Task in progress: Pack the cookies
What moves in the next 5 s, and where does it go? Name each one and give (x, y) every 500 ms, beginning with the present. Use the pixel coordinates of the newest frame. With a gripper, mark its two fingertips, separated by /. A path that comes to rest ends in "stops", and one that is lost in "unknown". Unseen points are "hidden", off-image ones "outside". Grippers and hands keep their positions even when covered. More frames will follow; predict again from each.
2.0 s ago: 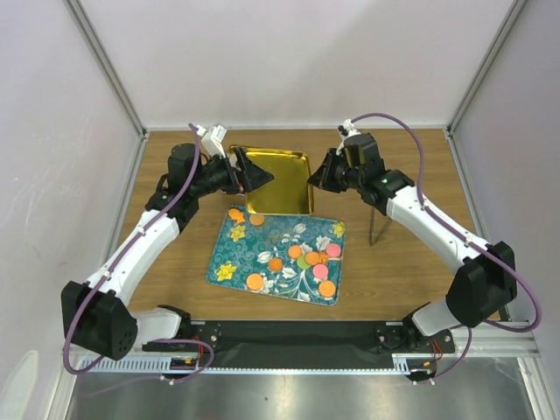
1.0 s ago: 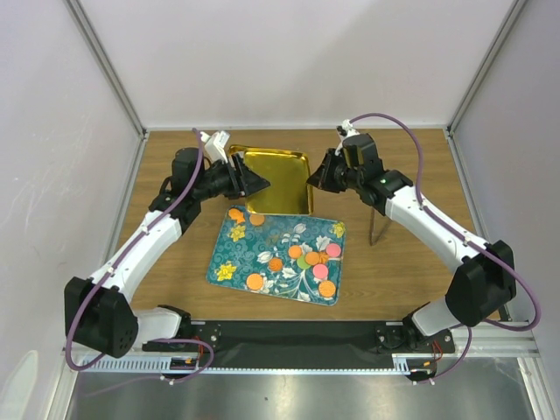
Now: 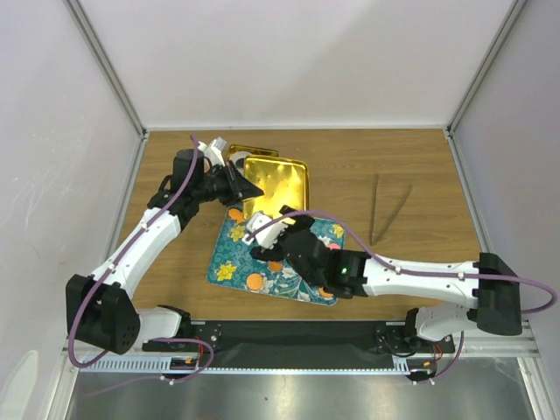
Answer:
printed tin lid with gold inside: (276, 188) (277, 190) (277, 188) (280, 182) (284, 153) (280, 139) (266, 141) (250, 146) (244, 151) (244, 158) (247, 163)
robot's left gripper: (260, 193)/(262, 192) (261, 194)/(263, 193) (260, 194)/(263, 192) (239, 165)/(253, 152) (214, 132)/(231, 118) (199, 137)/(219, 123) (201, 146)/(222, 133) (204, 156)/(226, 145) (205, 161)/(226, 149) (205, 169)/(227, 158) (207, 171)/(228, 160)
robot's right gripper: (268, 234)/(286, 208) (272, 216)/(285, 194) (273, 201)/(279, 191) (273, 196)/(281, 185) (272, 175)/(284, 163) (275, 134)/(279, 136) (266, 135)/(264, 141) (248, 137)/(246, 143) (242, 147)/(242, 154) (243, 151)/(243, 158) (246, 156)/(246, 164)

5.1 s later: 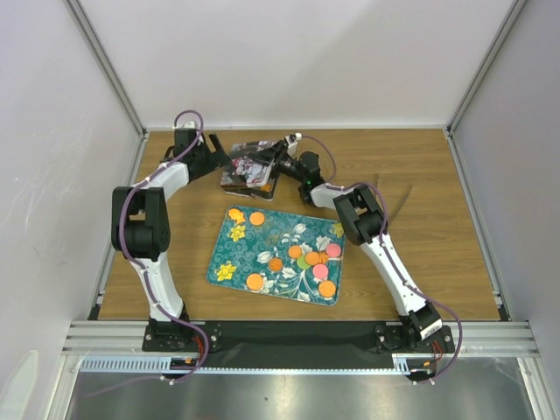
printed tin lid with gold inside: (248, 164) (256, 164) (260, 163) (265, 161) (269, 165) (272, 170) (277, 172) stops
square tin box with cookies: (250, 174) (258, 176) (262, 177) (267, 177) (272, 178) (273, 178) stops
robot's left gripper: (208, 171)/(229, 160) (217, 171)/(240, 162) (220, 171)/(242, 162) (221, 171)/(244, 163) (226, 174)/(248, 166) (229, 173)/(252, 166) (234, 173)/(257, 166) (239, 172)/(262, 166) (242, 165)/(265, 160) (248, 169)/(270, 164) (252, 168)/(274, 163)
robot's right gripper: (248, 156)/(248, 163) (257, 156)/(256, 164) (257, 155)/(258, 162) (261, 154)/(262, 162) (269, 155)/(271, 165) (279, 159)/(283, 170) (295, 163)/(299, 175) (305, 167)/(311, 178) (296, 161)/(305, 171) (298, 165)/(310, 174) (293, 171)/(306, 179)

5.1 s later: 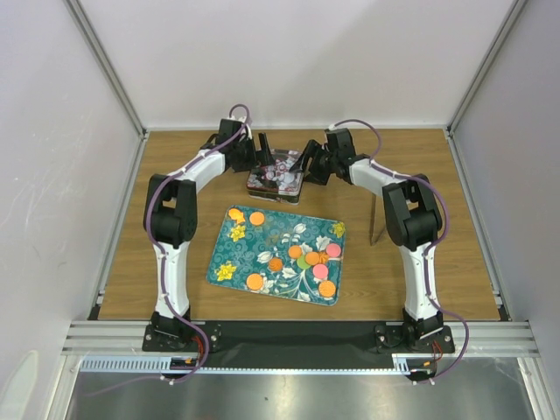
robot's left gripper: (253, 168)/(275, 163) (254, 169)/(276, 164) (254, 169)/(276, 166) (252, 170)/(275, 168) (251, 170)/(275, 169) (251, 170)/(275, 169) (251, 170)/(275, 169) (250, 171)/(275, 169) (250, 174)/(273, 170) (248, 177)/(271, 171) (244, 178)/(266, 171)
robot's right gripper: (292, 170)/(305, 179) (292, 170)/(304, 178) (292, 171)/(304, 178) (291, 173)/(302, 179) (291, 176)/(302, 181) (290, 184)/(303, 191) (291, 190)/(299, 195) (293, 192)/(299, 195) (294, 192)/(299, 195) (295, 181)/(306, 187) (295, 167)/(306, 175)

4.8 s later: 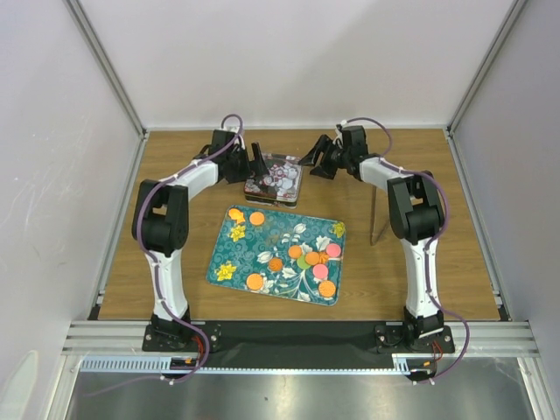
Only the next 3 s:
robot's left gripper: (246, 179)/(268, 173) (232, 192)/(253, 184) (241, 193)/(252, 187) (242, 190)/(251, 185) (229, 163)/(251, 155) (218, 181)/(245, 183) (212, 210)/(239, 215)
robot's right gripper: (299, 164)/(310, 172) (292, 173)/(302, 181) (290, 174)/(301, 182) (289, 174)/(300, 181) (300, 153)/(315, 162) (344, 157)/(368, 165) (368, 187)/(395, 196)

